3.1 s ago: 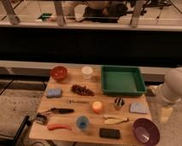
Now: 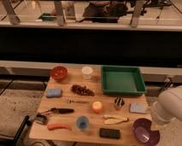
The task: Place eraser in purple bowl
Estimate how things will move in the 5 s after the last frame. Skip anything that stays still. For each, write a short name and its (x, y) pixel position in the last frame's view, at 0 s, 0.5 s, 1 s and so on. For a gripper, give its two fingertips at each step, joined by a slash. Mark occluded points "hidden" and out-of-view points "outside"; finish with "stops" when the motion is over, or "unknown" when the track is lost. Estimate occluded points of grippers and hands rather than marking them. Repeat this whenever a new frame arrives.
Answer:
robot's right gripper: (158, 131)/(149, 110) (152, 139)/(139, 113) outside/(132, 119) outside/(124, 124) outside/(118, 124) outside/(116, 124) outside/(113, 127) outside/(109, 126) outside/(109, 126) outside/(108, 126) outside/(109, 127)

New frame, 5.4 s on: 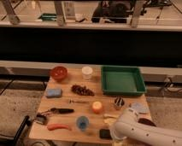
black rectangular eraser: (110, 134) (110, 134) (110, 134) (110, 134) (110, 135) (111, 135) (114, 130) (123, 124) (137, 122) (143, 122) (146, 125)
robot's right gripper: outside/(109, 127) outside/(108, 125) outside/(107, 125) (113, 144)/(108, 126) (111, 138)/(110, 133) (111, 136)/(110, 135) (115, 132)/(114, 130) (124, 125)/(124, 123) (140, 122)/(139, 120) (146, 121)/(146, 120) (150, 127)/(150, 122)

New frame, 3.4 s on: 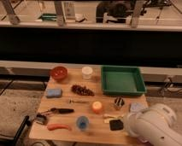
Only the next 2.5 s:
black rectangular eraser: (120, 125) (136, 122) (142, 122) (147, 125) (144, 125) (145, 126)
robot's right gripper: (121, 126)/(121, 125) (137, 122)/(136, 120) (145, 121)/(145, 119) (150, 125)/(150, 122) (147, 132)/(145, 115) (150, 139)/(147, 114)

